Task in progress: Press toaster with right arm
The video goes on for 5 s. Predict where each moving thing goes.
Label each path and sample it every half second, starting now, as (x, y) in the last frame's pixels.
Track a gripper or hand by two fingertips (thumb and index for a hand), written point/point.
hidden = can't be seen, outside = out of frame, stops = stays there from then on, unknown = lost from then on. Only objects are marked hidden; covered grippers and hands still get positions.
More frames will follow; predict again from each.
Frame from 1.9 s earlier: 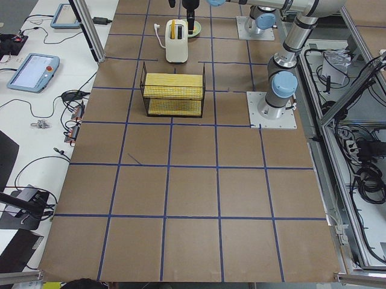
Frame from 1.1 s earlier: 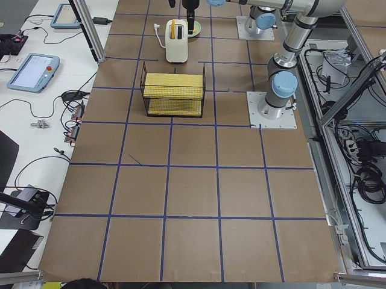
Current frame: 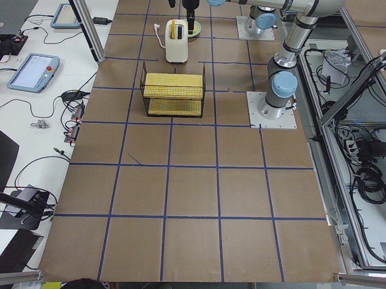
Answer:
left gripper: outside outside outside outside outside (179, 7)/(180, 7) (179, 9)/(180, 9) (178, 12)/(179, 12) (177, 15)/(178, 15) (176, 18)/(177, 18) (176, 21)/(177, 21)

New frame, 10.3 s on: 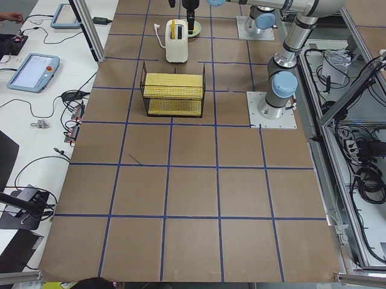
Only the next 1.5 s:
human hand: (17, 22)/(23, 22) (17, 26)/(22, 25) (17, 29)/(22, 29) (17, 32)/(21, 32)

